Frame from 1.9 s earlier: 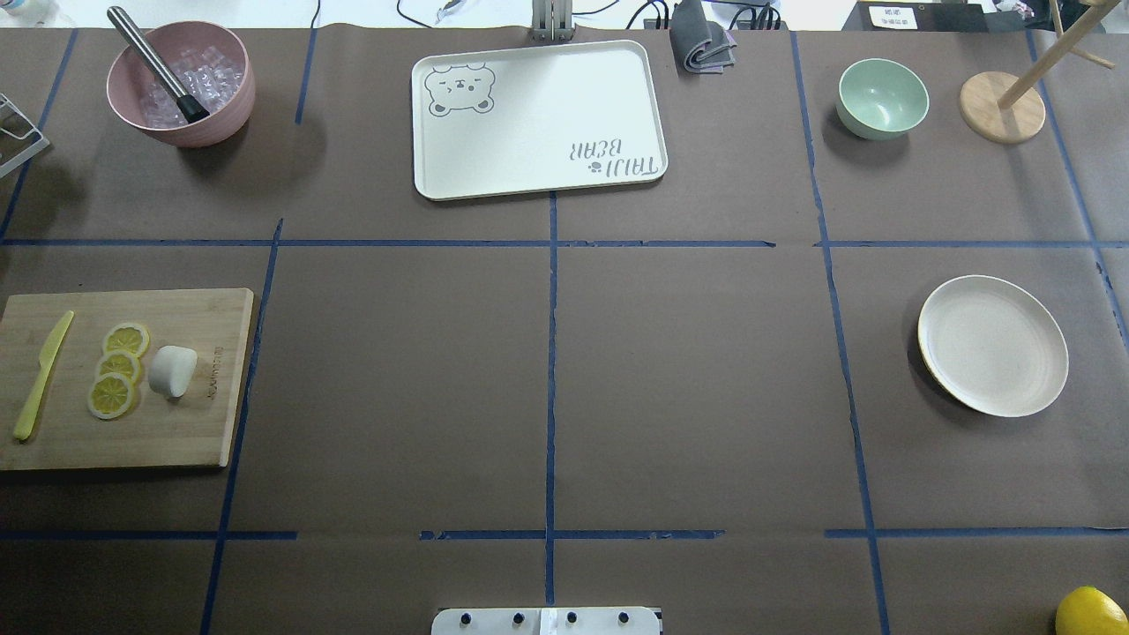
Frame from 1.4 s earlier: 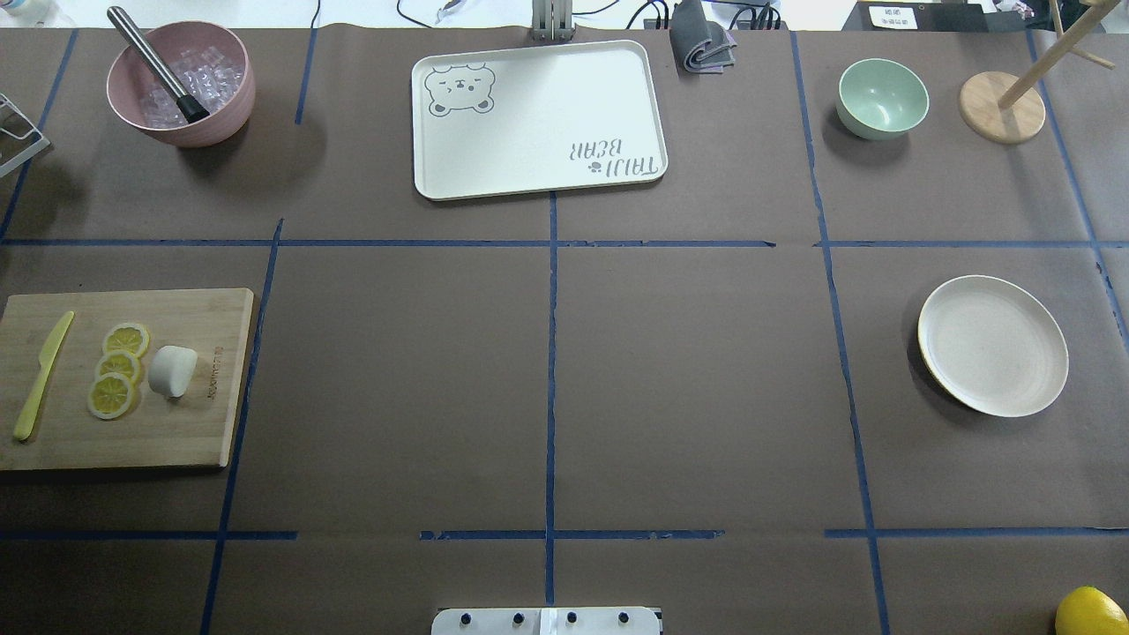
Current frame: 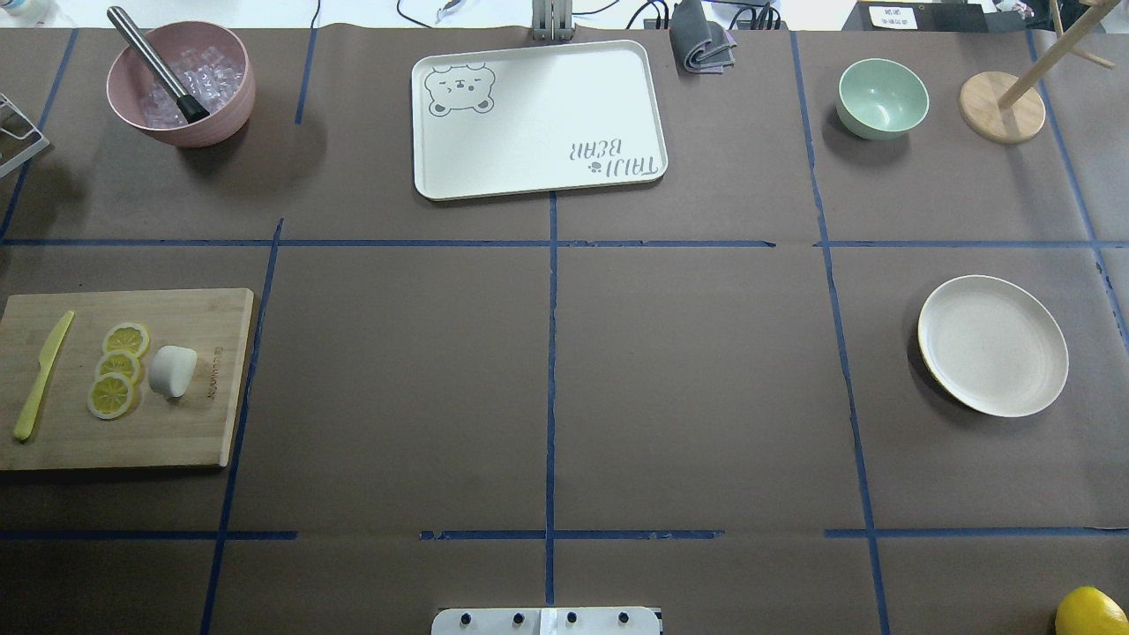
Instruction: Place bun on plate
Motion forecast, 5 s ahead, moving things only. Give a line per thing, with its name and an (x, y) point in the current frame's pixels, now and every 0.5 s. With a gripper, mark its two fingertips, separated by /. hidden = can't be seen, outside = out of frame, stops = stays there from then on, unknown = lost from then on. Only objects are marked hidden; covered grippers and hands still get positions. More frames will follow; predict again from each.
white round plate: (993, 346) (993, 346) (993, 346) (993, 346) (993, 346) (993, 346) (992, 346) (915, 299) (811, 279) (690, 283) (568, 287)
robot's right gripper: outside outside (1112, 303)/outside (1079, 316)/outside (1034, 332)/(1089, 337) (1031, 344)/(1078, 349) (1046, 350)/(1055, 351) (1004, 315)/(1006, 315) (837, 267)/(840, 269) (649, 286)/(652, 287) (611, 307)/(614, 309)

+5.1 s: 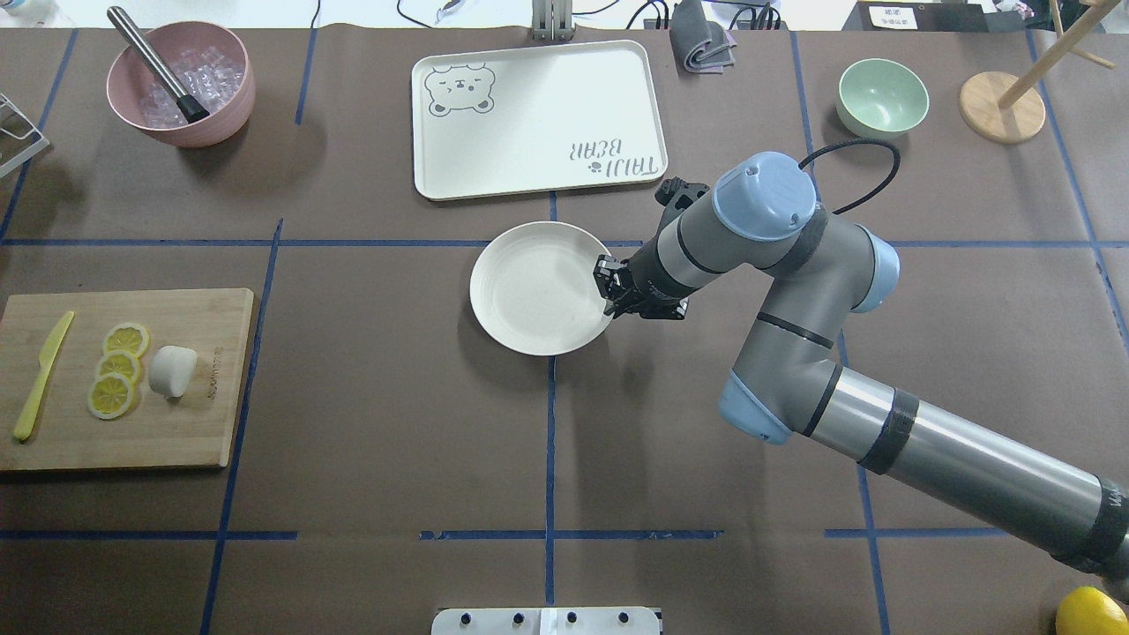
white round plate: (543, 288) (546, 304) (551, 327) (551, 340) stops
robot's left gripper: outside outside outside outside outside outside (6, 296)/(70, 300) (102, 341)/(166, 350) (135, 363)/(197, 373) (148, 369)/(209, 381) (160, 373)/(201, 381)
robot's right gripper: (609, 310)/(612, 312) (615, 325)/(618, 327) (618, 349)/(621, 350) (619, 361)/(623, 363) (616, 330)/(659, 352) (743, 247)/(801, 281) (926, 251)/(984, 273) (985, 268)/(1044, 282) stops

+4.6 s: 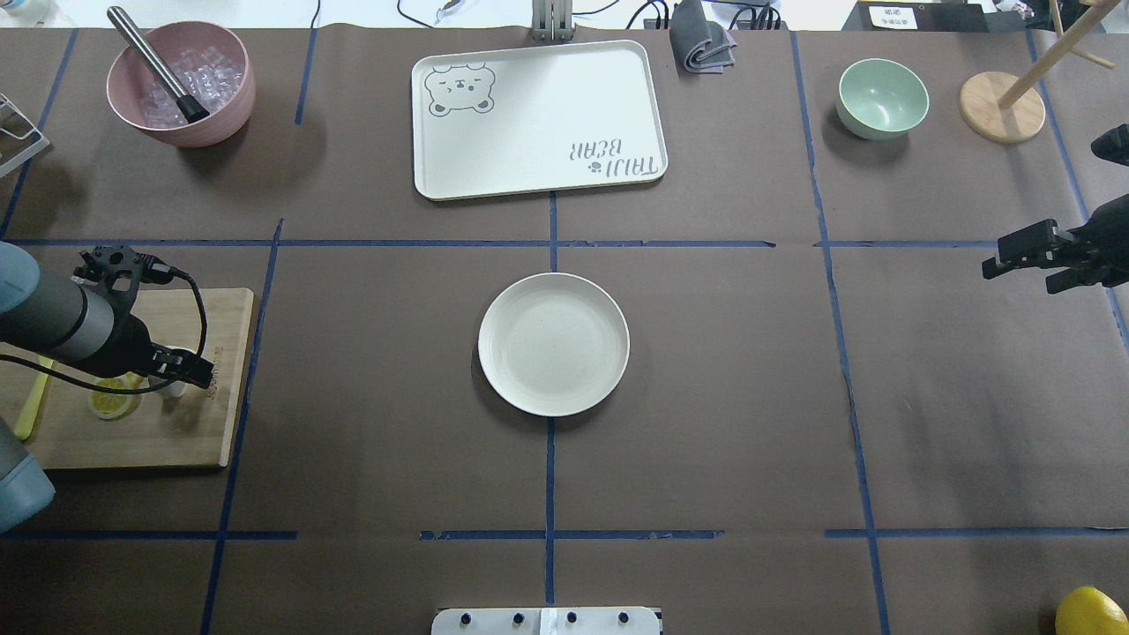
white bun: (171, 370) (176, 369) (193, 360) (278, 344) (433, 335) (534, 336) (557, 341) (561, 346) stops
robot's left gripper: (149, 369)/(208, 381) (163, 374)/(199, 381) (177, 369)/(204, 375) (261, 339)/(288, 341) (431, 352)/(459, 348) (522, 341)/(551, 335) (537, 353)/(567, 347) (551, 351)/(580, 346) (547, 356)/(581, 351) (536, 356)/(594, 347) (491, 335)/(560, 325)

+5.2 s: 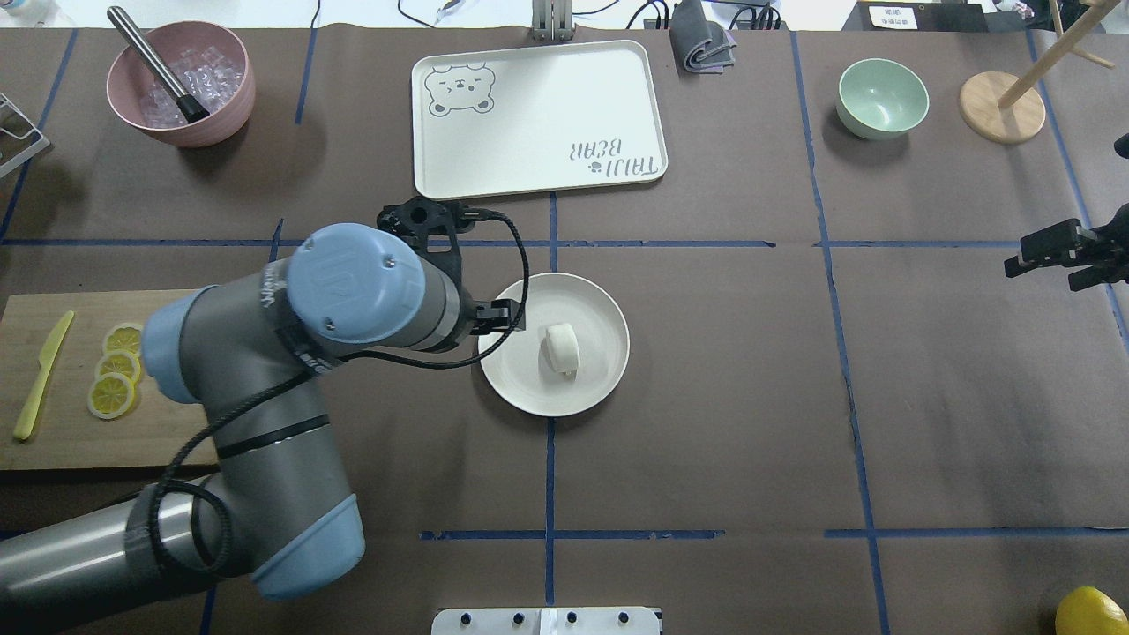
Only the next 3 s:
robot's left gripper: (432, 326)/(504, 322) (258, 275)/(332, 288) outside/(67, 247) outside outside outside outside
robot's right gripper: (1009, 271)/(1069, 284) (1066, 269)/(1126, 273) outside outside outside stops

